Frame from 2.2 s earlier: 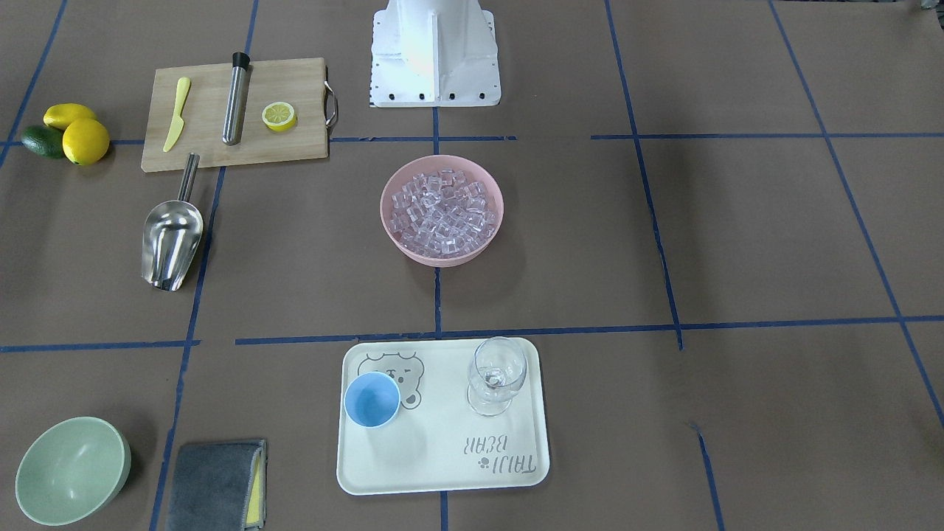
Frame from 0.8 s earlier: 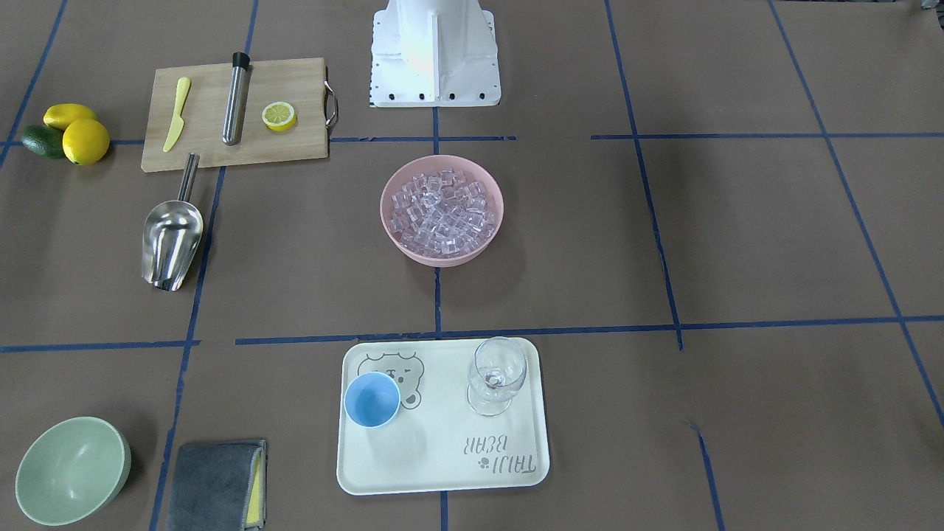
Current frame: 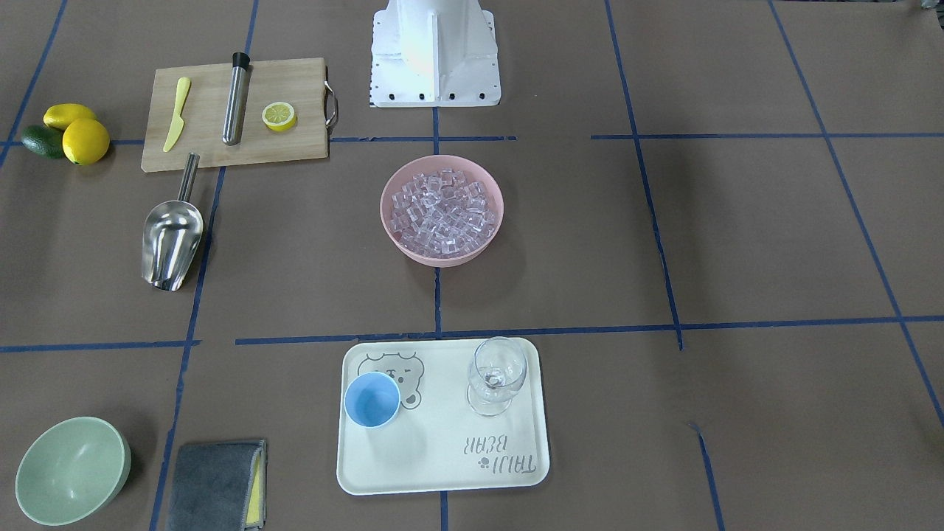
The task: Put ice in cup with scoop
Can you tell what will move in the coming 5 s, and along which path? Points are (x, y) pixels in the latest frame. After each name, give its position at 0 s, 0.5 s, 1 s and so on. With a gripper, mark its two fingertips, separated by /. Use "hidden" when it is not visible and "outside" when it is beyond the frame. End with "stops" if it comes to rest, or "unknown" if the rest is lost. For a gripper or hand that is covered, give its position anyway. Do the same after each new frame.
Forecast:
robot's left gripper: outside outside (879, 276)/(825, 235) (714, 265)/(686, 218) (588, 247)/(581, 202) (534, 246)/(530, 203) (507, 239)/(504, 196) (497, 240)/(494, 198) stops
robot's right gripper: outside outside outside outside outside outside outside outside (70, 185)/(5, 190) (152, 163)/(94, 162) (194, 174)/(144, 172)

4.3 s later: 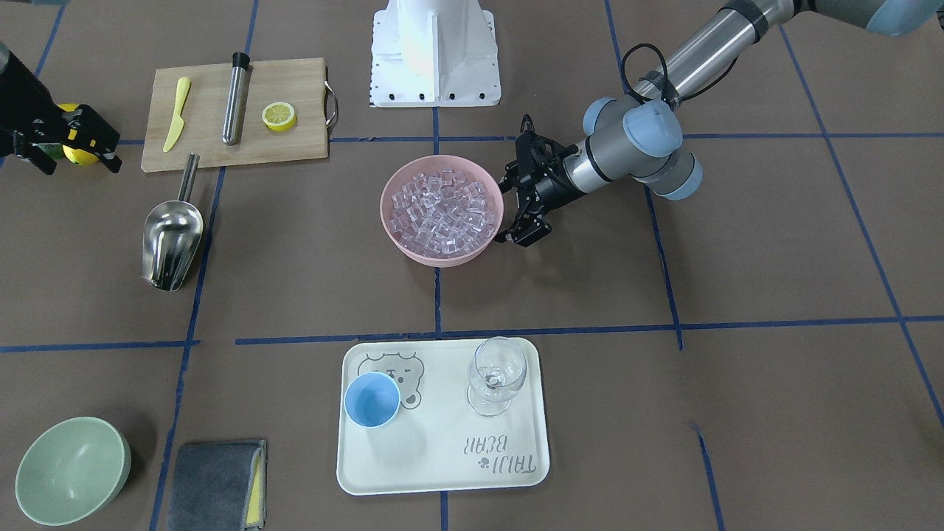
metal ice scoop: (174, 235) (174, 235) (174, 235) (174, 235) (173, 234) (172, 233) (202, 226) (245, 201) (290, 174) (330, 158) (365, 156)
robot's right gripper: (116, 169)/(55, 171) (181, 165)/(128, 163) (201, 180)/(154, 178) (211, 179)/(167, 178) (201, 178)/(189, 178) (197, 176)/(186, 177) (202, 175)/(190, 180) (201, 170)/(191, 178) (227, 143)/(217, 151) (275, 108)/(266, 116) (312, 98)/(304, 105)

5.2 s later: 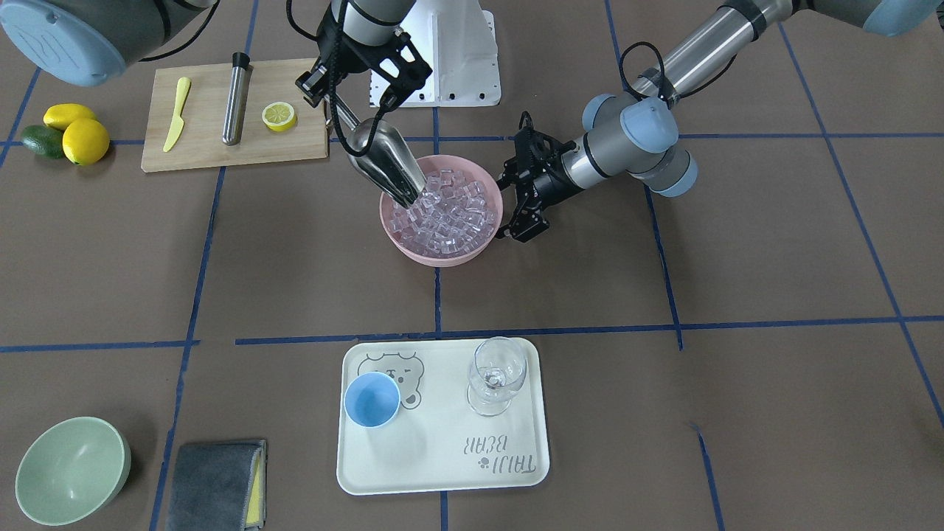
metal ice scoop: (382, 155) (389, 158) (397, 162) (406, 170) (416, 180) (425, 189) (426, 193) (423, 195) (417, 199) (405, 210) (361, 252)
robot's right gripper: (320, 94)/(312, 101) (334, 98)/(326, 105) (342, 101)/(335, 108) (356, 118)/(350, 125) (365, 140)/(358, 147) (368, 149)/(362, 156) (365, 155)/(359, 163) (359, 159)/(352, 166) (363, 165)/(354, 171) (360, 164)/(350, 171) (329, 183)/(317, 189)

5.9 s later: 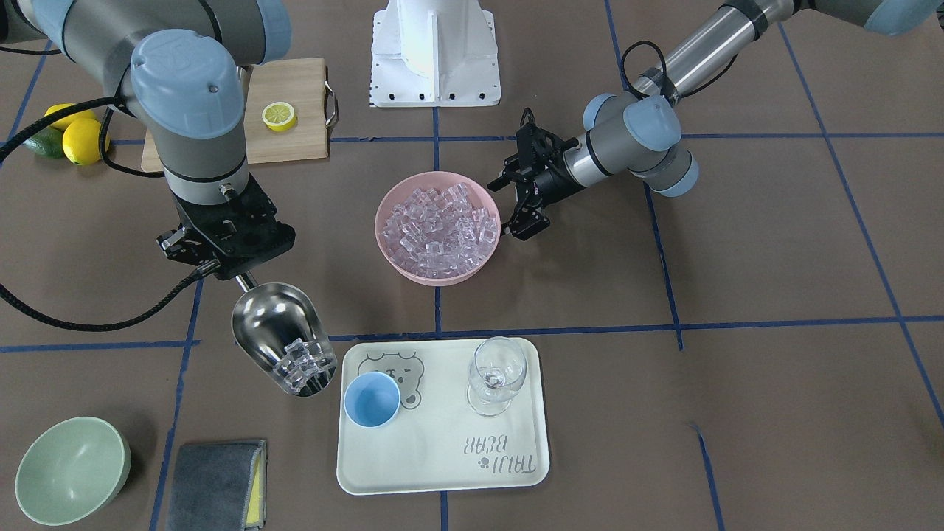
metal ice scoop: (279, 330) (291, 329) (301, 326) (304, 320) (300, 330) (299, 340) (299, 350) (259, 352) (164, 330) (88, 278) (101, 257)
robot's right gripper: (237, 256)/(223, 263) (236, 248)/(222, 255) (243, 254)/(230, 262) (235, 250)/(223, 259) (230, 259)/(218, 269) (232, 273)/(220, 284) (234, 274)/(221, 285) (212, 266)/(196, 276) (148, 227)/(129, 232) (104, 178)/(86, 180) (125, 180)/(111, 180)

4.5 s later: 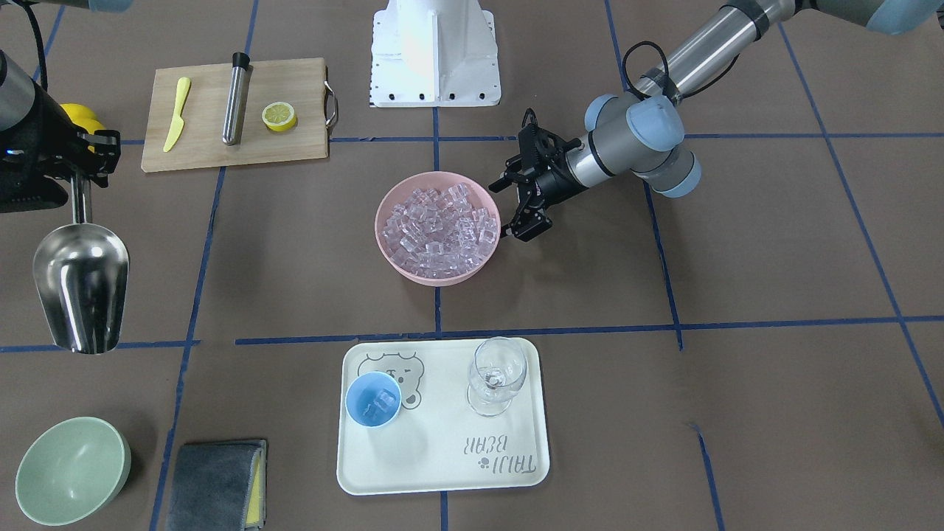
metal ice scoop: (81, 273) (102, 255) (126, 242) (152, 238) (168, 236) stops
robot's left gripper: (495, 235)/(491, 194) (496, 235)/(491, 194) (497, 235)/(492, 194) (498, 235)/(493, 194) (499, 235)/(494, 194) (498, 235)/(494, 194) (498, 235)/(494, 194) (499, 235)/(494, 193) (508, 240)/(502, 198) (548, 262)/(538, 219) (632, 297)/(610, 250)
robot's right gripper: (103, 177)/(86, 178) (128, 179)/(114, 179) (165, 177)/(153, 177) (189, 175)/(178, 174) (193, 177)/(182, 177) (195, 177)/(184, 177) (197, 178)/(184, 178) (218, 181)/(171, 181) (175, 210)/(118, 213) (24, 219)/outside outside

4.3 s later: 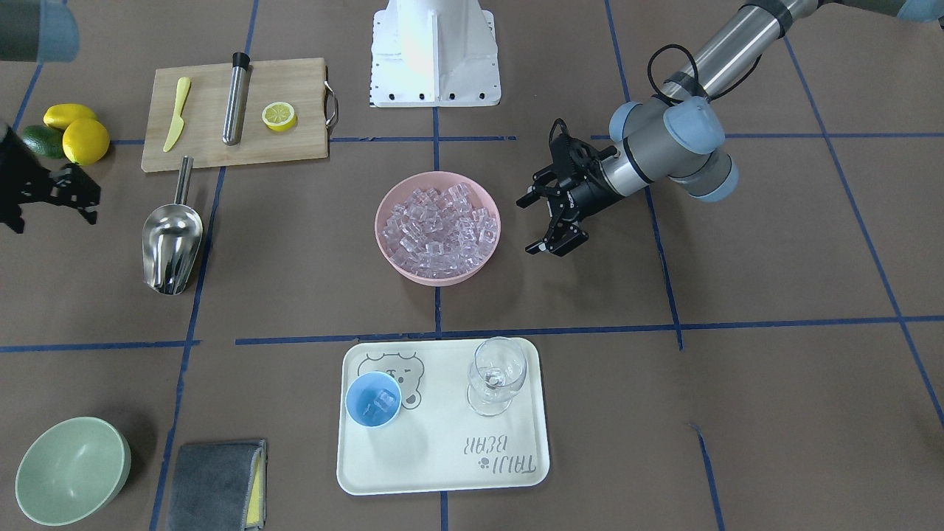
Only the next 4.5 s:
robot's left gripper: (526, 251)/(517, 208) (586, 277)/(571, 231) (712, 322)/(677, 276) (887, 332)/(831, 289) outside outside outside outside stops
robot's right gripper: (100, 220)/(34, 228) outside outside outside outside outside outside stops

